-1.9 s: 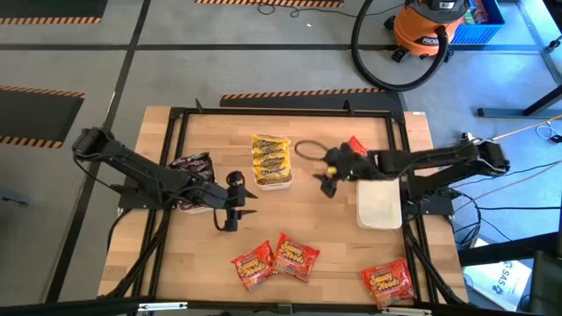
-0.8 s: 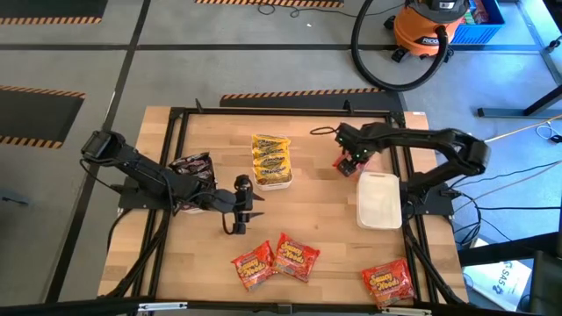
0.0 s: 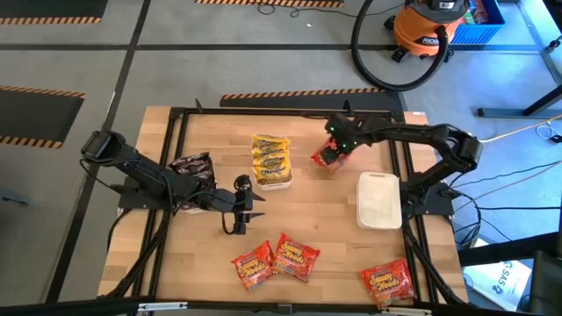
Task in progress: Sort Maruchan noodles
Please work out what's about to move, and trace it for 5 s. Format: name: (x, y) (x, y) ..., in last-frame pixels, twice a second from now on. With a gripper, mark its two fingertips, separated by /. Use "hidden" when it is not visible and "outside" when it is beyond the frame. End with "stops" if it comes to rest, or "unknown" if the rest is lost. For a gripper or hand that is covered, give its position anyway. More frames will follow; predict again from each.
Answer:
red Saucy Noods packet: (332, 153) (333, 152) (331, 157) (329, 163) (327, 168) (326, 169) (324, 174) (321, 179) (319, 183) (326, 182) (346, 180)
robot's right gripper: (327, 156)/(339, 150) (352, 141)/(365, 133) (340, 167)/(352, 158) (340, 180)/(350, 168) (321, 151)/(328, 142) (323, 160)/(330, 153) (320, 170)/(325, 167) (318, 181)/(322, 176) (319, 181)/(320, 179) (322, 176)/(322, 176) (342, 172)/(343, 171)

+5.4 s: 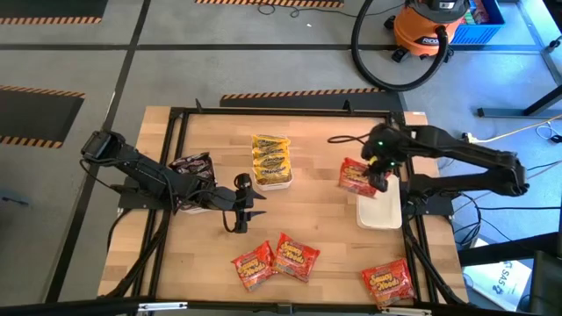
red Saucy Noods packet: (361, 177) (381, 179) (386, 178) (382, 177) (380, 174) (378, 169) stops
white plastic container: (379, 201) (379, 201) (379, 201) (378, 201) (377, 197) (373, 191) stops
robot's right gripper: (363, 175)/(363, 174) (383, 176)/(383, 175) (389, 175)/(389, 174) (383, 175)/(383, 173) (381, 171)/(382, 170) (378, 167)/(378, 166) (377, 167)/(377, 166) (382, 163)/(382, 162) (379, 161)/(379, 160) (380, 165)/(380, 164) (379, 166)/(380, 166)

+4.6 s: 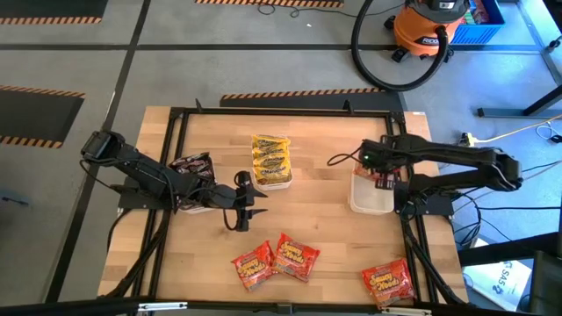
red Saucy Noods packet: (377, 169) (378, 167) (383, 162) (386, 160) (387, 161) (384, 162) (380, 165) (379, 170) stops
robot's right gripper: (380, 166)/(380, 165) (380, 166)/(380, 166) (384, 161)/(384, 161) (388, 157)/(388, 157) (391, 159)/(391, 159) (387, 159)/(387, 159) (385, 161)/(385, 161) (380, 167)/(381, 164) (375, 168)/(379, 156) (376, 167)/(380, 159) (376, 167)/(377, 166)

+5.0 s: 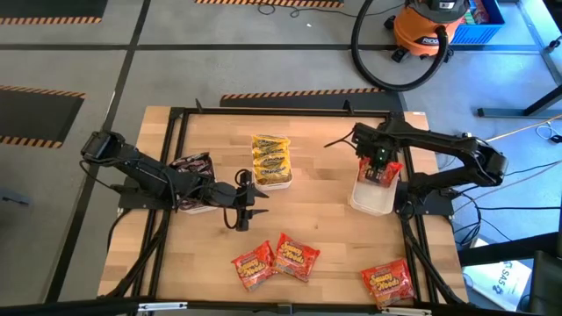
red Saucy Noods packet: (295, 258) (295, 258) (295, 258) (295, 258) (295, 258) (295, 258) (295, 258) (295, 258) (297, 253) (302, 241) (306, 232)
robot's left gripper: (269, 198)/(268, 210) (269, 198)/(268, 210) (269, 198)/(268, 210) (269, 198)/(268, 210) (270, 199)/(269, 211) (269, 207)/(267, 220) (261, 228)/(259, 241) (273, 255)/(270, 267) (283, 244)/(281, 257) (289, 239)/(287, 251) (294, 240)/(293, 252)
robot's right gripper: (376, 167)/(377, 166) (381, 163)/(381, 163) (380, 164)/(380, 164) (377, 170)/(382, 163) (331, 186)/(334, 177) (303, 209)/(305, 197) (296, 241)/(298, 226) (297, 253)/(300, 239) (298, 248)/(303, 234) (313, 226)/(320, 212) (316, 221)/(321, 207)

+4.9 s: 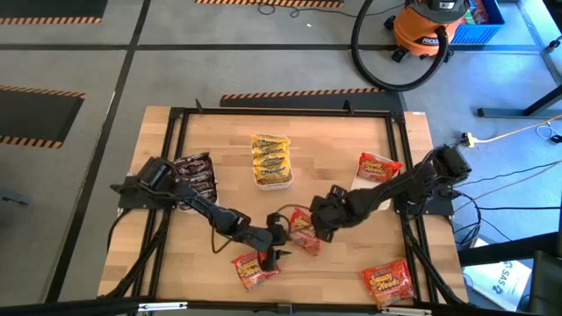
red Saucy Noods packet: (306, 232) (308, 232) (309, 233) (310, 232) (309, 232) (308, 235) (310, 233) (312, 229) (319, 222) (344, 197) (371, 181)
robot's left gripper: (293, 241)/(292, 252) (294, 237)/(294, 249) (294, 236)/(294, 247) (294, 234)/(294, 246) (294, 234)/(294, 245) (294, 234)/(295, 245) (296, 232)/(296, 243) (293, 233)/(292, 245) (283, 233)/(282, 245) stops
robot's right gripper: (318, 222)/(323, 207) (313, 228)/(318, 216) (316, 226)/(321, 215) (311, 226)/(317, 218) (303, 233)/(308, 225) (303, 235)/(308, 228) (302, 233)/(306, 227) (303, 232)/(304, 229) (314, 223)/(315, 220) (339, 197)/(340, 193) (369, 182)/(371, 178)

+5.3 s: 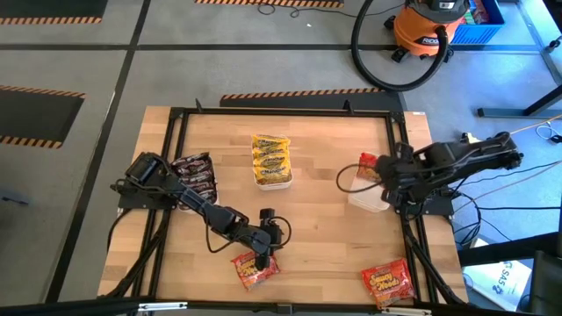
robot's left gripper: (284, 235)/(283, 247) (284, 235)/(283, 247) (285, 235)/(284, 246) (285, 234)/(284, 246) (285, 234)/(284, 246) (286, 235)/(285, 247) (286, 235)/(285, 247) (279, 234)/(278, 246) (239, 248)/(237, 260) (243, 241)/(245, 257) (248, 240)/(252, 256)
robot's right gripper: (380, 178)/(382, 173) (378, 177)/(378, 172) (377, 172)/(378, 167) (374, 178)/(375, 173) (374, 179)/(376, 175) (374, 179)/(377, 173) (370, 175)/(376, 163) (353, 185)/(358, 176) (312, 237)/(310, 227) (296, 266)/(292, 251) (290, 273)/(287, 258)

